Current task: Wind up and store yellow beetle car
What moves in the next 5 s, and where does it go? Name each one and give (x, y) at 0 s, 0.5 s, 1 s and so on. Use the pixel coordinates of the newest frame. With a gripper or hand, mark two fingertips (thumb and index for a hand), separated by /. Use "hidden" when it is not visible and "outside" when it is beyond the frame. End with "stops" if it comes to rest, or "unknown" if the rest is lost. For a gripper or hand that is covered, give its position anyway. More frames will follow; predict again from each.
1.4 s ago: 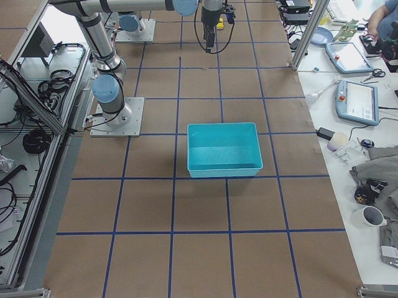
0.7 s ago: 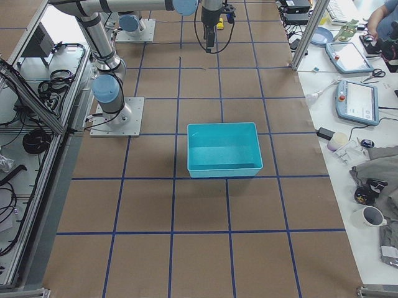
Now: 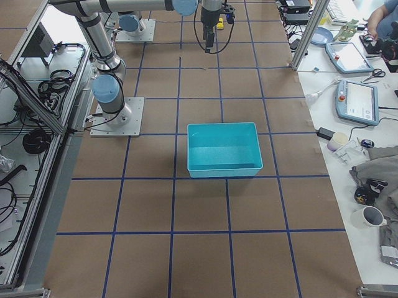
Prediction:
person's hand: (376, 35)/(376, 40) outside outside outside outside (347, 6)/(340, 2) (343, 10)/(336, 5) (350, 12)/(344, 9) (377, 27)/(373, 30) (387, 34)/(384, 39) (385, 34)/(381, 39)
robot's left gripper: outside outside outside outside outside outside outside outside outside (226, 0)/(215, 4) (228, 10)/(216, 11)

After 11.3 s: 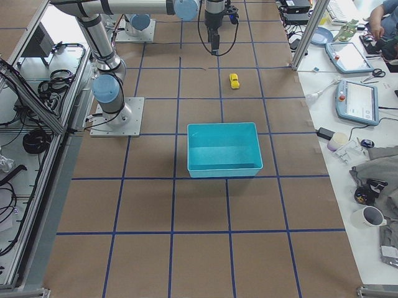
yellow beetle toy car: (234, 81) (239, 102) (244, 120) (244, 120) (244, 120) (244, 120) (245, 120) (245, 120) (244, 119) (240, 116) (236, 113)
robot's left gripper: (225, 16)/(213, 16) (225, 16)/(214, 16) (226, 15)/(214, 15) (229, 8)/(218, 11) (232, 6)/(223, 12) outside/(219, 0) outside outside outside stops
robot's right gripper: (210, 43)/(213, 55) (212, 50)/(215, 62) (217, 58)/(224, 70) (228, 75)/(243, 82) (235, 97)/(252, 102) (240, 111)/(257, 114) (239, 118)/(255, 121) (237, 121)/(253, 124) (242, 122)/(250, 123) (240, 107)/(249, 109) (232, 102)/(242, 104)

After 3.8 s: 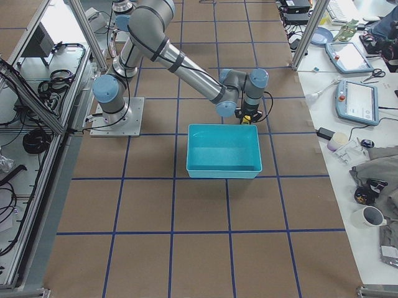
yellow beetle toy car: (246, 120) (242, 117) (237, 114) (233, 116) (228, 129) (222, 143) (219, 153) stops
robot's right gripper: (241, 123)/(249, 124) (242, 115)/(250, 116) (236, 98)/(245, 100) (226, 119)/(235, 121) (217, 143)/(226, 145) (215, 150)/(225, 153) (214, 151)/(222, 153) (214, 148)/(229, 151) (219, 125)/(237, 132) (218, 89)/(228, 102) (216, 60)/(220, 72)

